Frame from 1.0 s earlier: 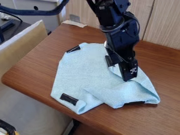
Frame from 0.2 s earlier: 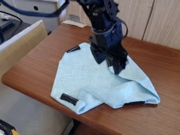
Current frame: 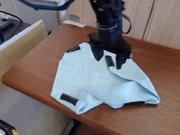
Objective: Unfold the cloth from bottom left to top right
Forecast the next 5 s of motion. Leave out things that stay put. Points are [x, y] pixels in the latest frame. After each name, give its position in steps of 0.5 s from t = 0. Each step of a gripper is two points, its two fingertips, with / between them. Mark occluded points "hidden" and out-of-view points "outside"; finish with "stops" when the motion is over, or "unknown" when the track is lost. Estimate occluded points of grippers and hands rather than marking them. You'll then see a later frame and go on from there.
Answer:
light blue cloth with black tape: [102, 78] [102, 78] [102, 78] [102, 78] [102, 78] [102, 78] [103, 78] [119, 76] [123, 76] stops
black robot gripper: [98, 61]/[118, 69] [102, 61]/[124, 65] [97, 68]/[118, 69] [101, 69]/[118, 71] [107, 70]/[113, 71] [107, 68]/[112, 68] [125, 57]/[130, 57] [156, 55]/[162, 56] [160, 66]/[167, 67] [158, 66]/[171, 69] [156, 67]/[175, 71]

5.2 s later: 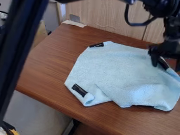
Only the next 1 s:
black robot gripper: [155, 67]/[177, 72] [144, 53]/[168, 58] [137, 44]/[162, 50]

